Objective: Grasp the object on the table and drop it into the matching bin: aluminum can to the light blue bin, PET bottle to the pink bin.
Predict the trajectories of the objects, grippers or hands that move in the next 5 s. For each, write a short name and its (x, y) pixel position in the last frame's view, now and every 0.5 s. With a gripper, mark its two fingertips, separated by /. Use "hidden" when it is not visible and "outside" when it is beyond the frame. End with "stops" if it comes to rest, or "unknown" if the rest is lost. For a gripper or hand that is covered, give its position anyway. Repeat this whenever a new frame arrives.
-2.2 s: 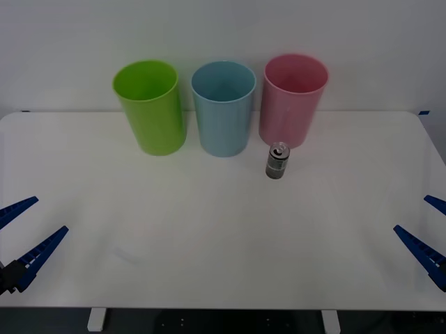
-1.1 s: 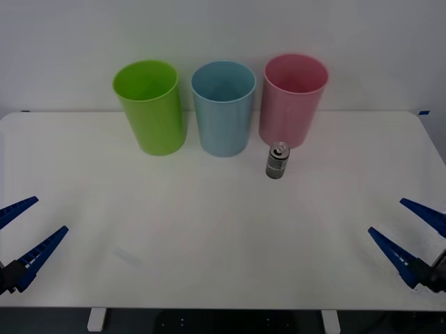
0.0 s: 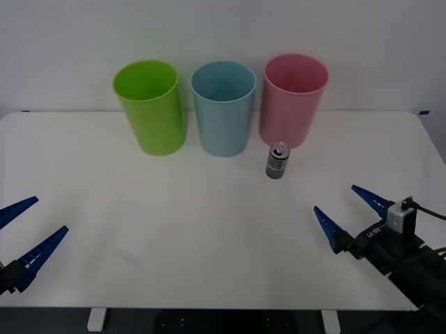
aluminum can: (277, 161) (277, 161) (277, 161) (277, 161) (277, 161) (277, 161) (277, 161) (275, 162) (278, 159) (285, 154) (289, 144)
right gripper: (315, 207)/(353, 186) (302, 199)/(339, 181) (288, 191)/(325, 175) (275, 185)/(312, 170) (265, 178)/(300, 164) (256, 170)/(291, 157) (253, 165)/(287, 153) (260, 163)/(282, 154) (266, 158)/(284, 151) (272, 152)/(292, 145) (275, 143)/(296, 135)

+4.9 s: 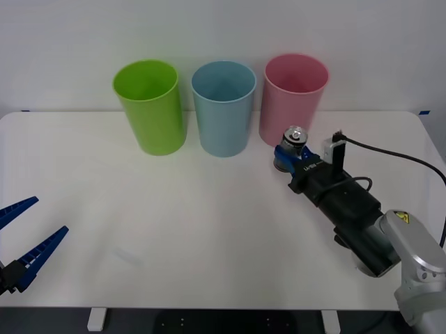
aluminum can: (290, 150) (287, 129) (284, 109) (268, 81) (249, 54) (236, 44) (229, 44) hidden hidden hidden hidden
right gripper: (276, 148)/(297, 141) (272, 128)/(294, 120) (268, 108)/(291, 99) (251, 81)/(274, 74) (233, 54)/(256, 47) (222, 44)/(243, 40) (213, 43)/(235, 39) (210, 45)/(237, 39) (206, 46)/(240, 39) (209, 52)/(246, 43) (223, 68)/(259, 53)

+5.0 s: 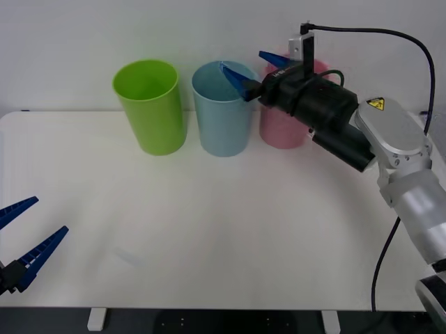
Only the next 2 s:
right gripper: (223, 68)/(259, 53) (247, 106)/(281, 82) (278, 150)/(309, 117) (309, 185)/(338, 146) (329, 219)/(358, 177)

